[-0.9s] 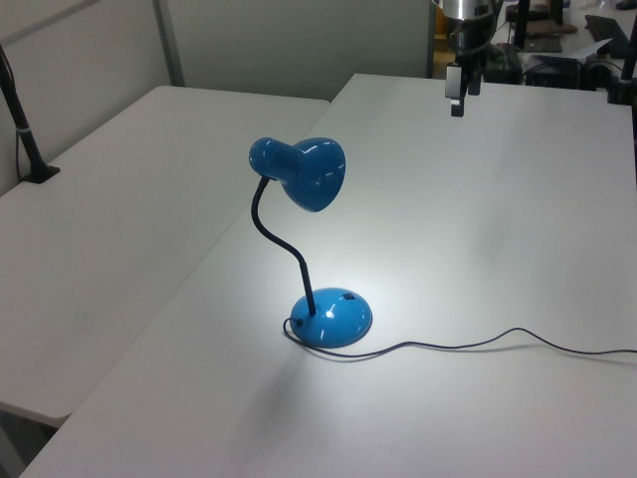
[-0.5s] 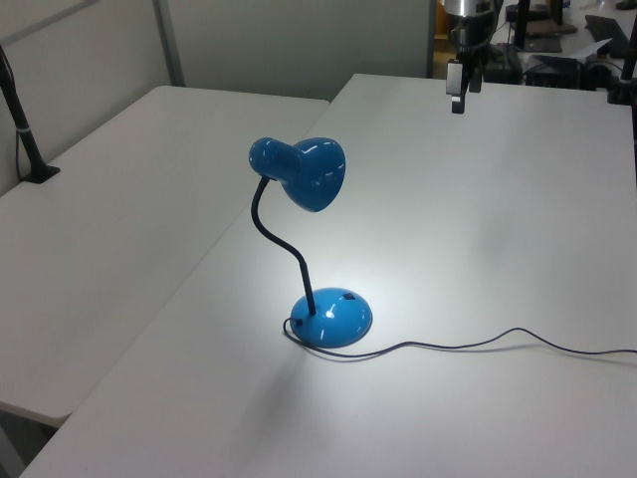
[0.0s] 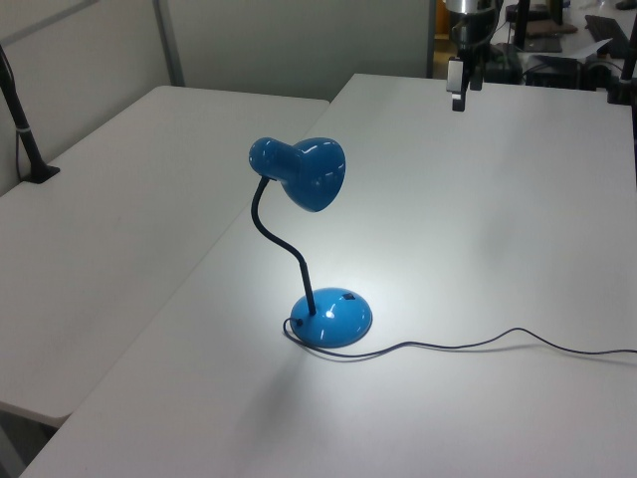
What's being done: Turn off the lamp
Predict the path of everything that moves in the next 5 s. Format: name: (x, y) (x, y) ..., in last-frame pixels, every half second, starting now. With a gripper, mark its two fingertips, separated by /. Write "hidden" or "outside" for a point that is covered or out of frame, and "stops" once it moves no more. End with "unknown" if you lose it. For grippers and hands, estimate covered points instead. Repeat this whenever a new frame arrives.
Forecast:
gripper: (476, 91)/(459, 110) (477, 90)/(461, 109) (472, 103)/(469, 107) (466, 111)/(465, 111) (455, 136)/(454, 136) (427, 189)/(427, 189) (386, 236)/(386, 236) (363, 256)/(363, 256) (348, 280)/(348, 280) (349, 298)/(349, 298) (347, 296)/(346, 296)

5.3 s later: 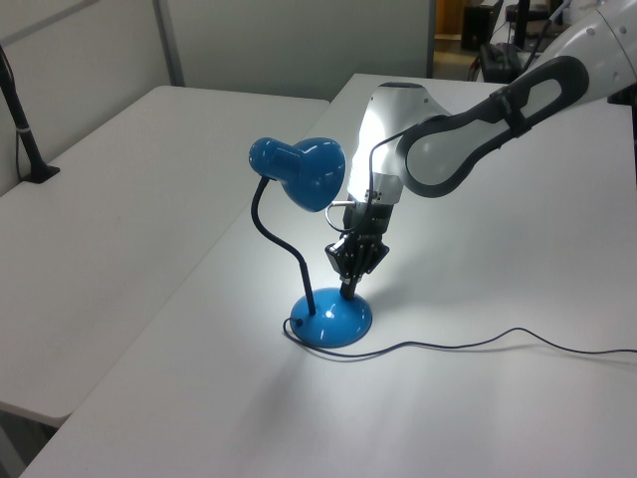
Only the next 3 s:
gripper: (347, 296)/(346, 296) (347, 296)/(347, 296) (352, 293)/(352, 293) (358, 290)/(358, 290) (371, 278)/(369, 279) (435, 195)/(415, 208) (449, 148)/(428, 172)

